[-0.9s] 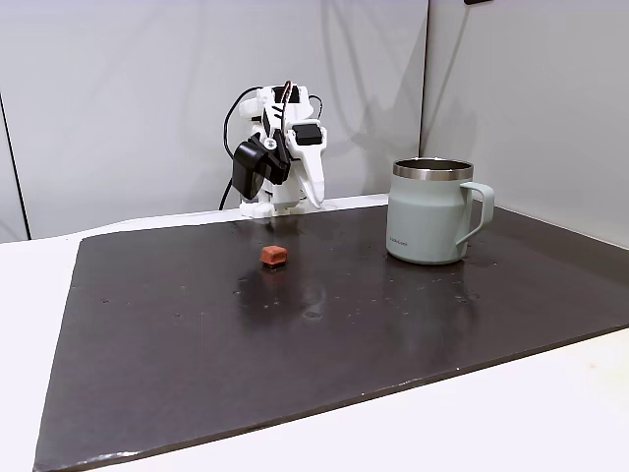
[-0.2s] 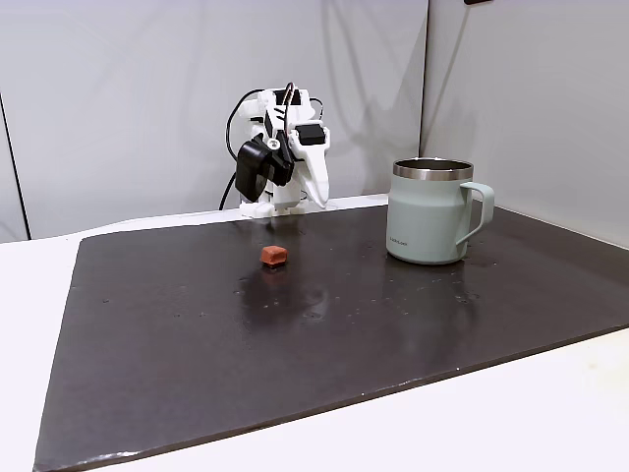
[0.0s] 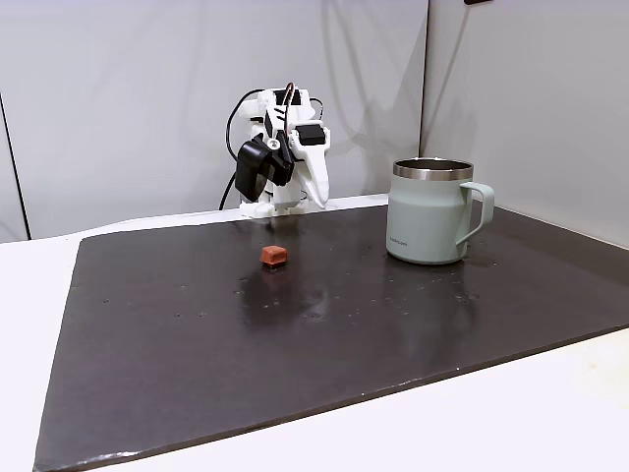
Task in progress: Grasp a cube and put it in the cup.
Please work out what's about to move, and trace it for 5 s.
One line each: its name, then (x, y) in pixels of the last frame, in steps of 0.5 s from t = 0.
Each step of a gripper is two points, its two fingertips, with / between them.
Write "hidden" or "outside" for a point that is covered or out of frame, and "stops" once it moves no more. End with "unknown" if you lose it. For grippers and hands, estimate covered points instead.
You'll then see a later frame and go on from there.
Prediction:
gripper: (322, 208)/(322, 208) (311, 179)/(311, 179) (300, 163)/(300, 163) (278, 173)/(278, 173) (266, 216)/(266, 216) (288, 217)/(288, 217) (271, 232)/(289, 239) (268, 243)/(285, 253) (262, 260)/(277, 271) (264, 263)/(275, 271) (263, 262)/(270, 266)

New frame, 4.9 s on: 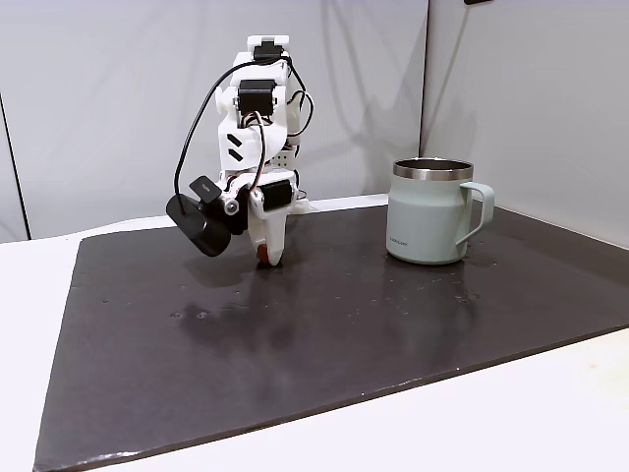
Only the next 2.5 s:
small red-brown cube: (269, 254) (276, 209) (284, 164) (299, 130) (357, 128) (423, 134)
gripper: (263, 262)/(270, 267) (275, 220)/(281, 222) (282, 160)/(289, 159) (295, 140)/(302, 138) (354, 139)/(362, 137) (415, 143)/(424, 140)

